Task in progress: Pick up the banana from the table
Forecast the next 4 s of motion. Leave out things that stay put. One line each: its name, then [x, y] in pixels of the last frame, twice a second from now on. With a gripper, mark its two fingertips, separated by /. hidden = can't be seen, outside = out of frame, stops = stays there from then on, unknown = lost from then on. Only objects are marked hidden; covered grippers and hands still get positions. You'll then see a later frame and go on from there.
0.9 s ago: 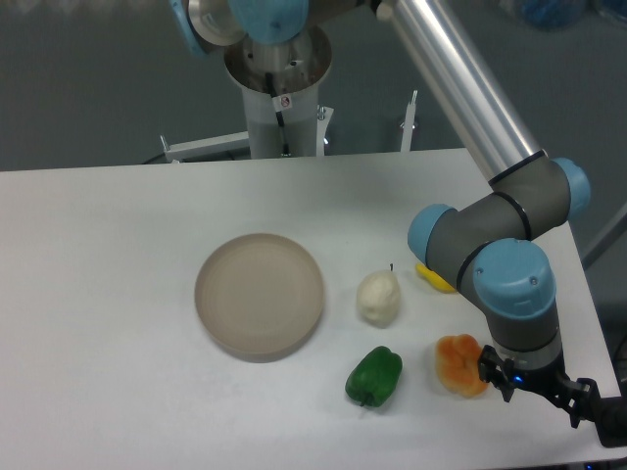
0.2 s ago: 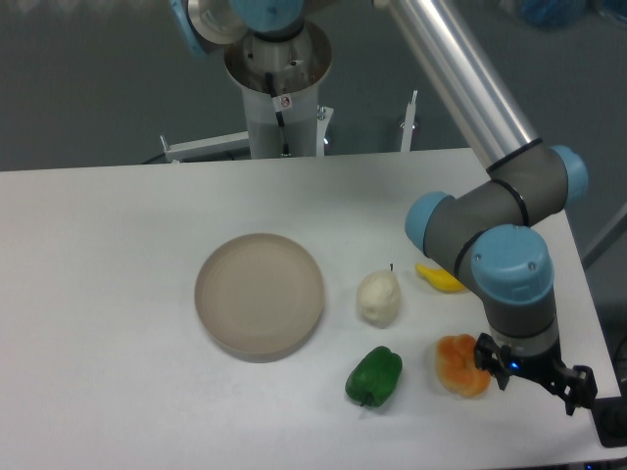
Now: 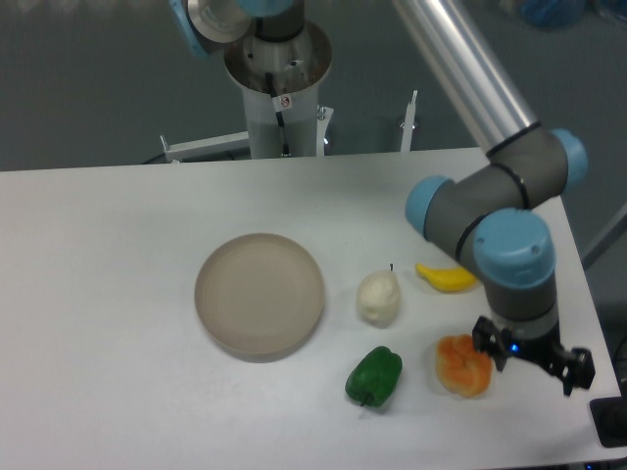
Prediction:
yellow banana: [468, 266] [468, 266] [468, 266] [468, 266] [468, 266] [468, 266] [468, 266] [477, 274] [486, 282]
black robot gripper: [500, 370]/[567, 396] [504, 295]/[567, 320] [506, 233]/[561, 263] [491, 237]/[543, 267] [475, 242]/[525, 271] [465, 243]/[513, 271] [473, 253]/[506, 271] [486, 260]/[514, 276] [498, 267]/[522, 281]

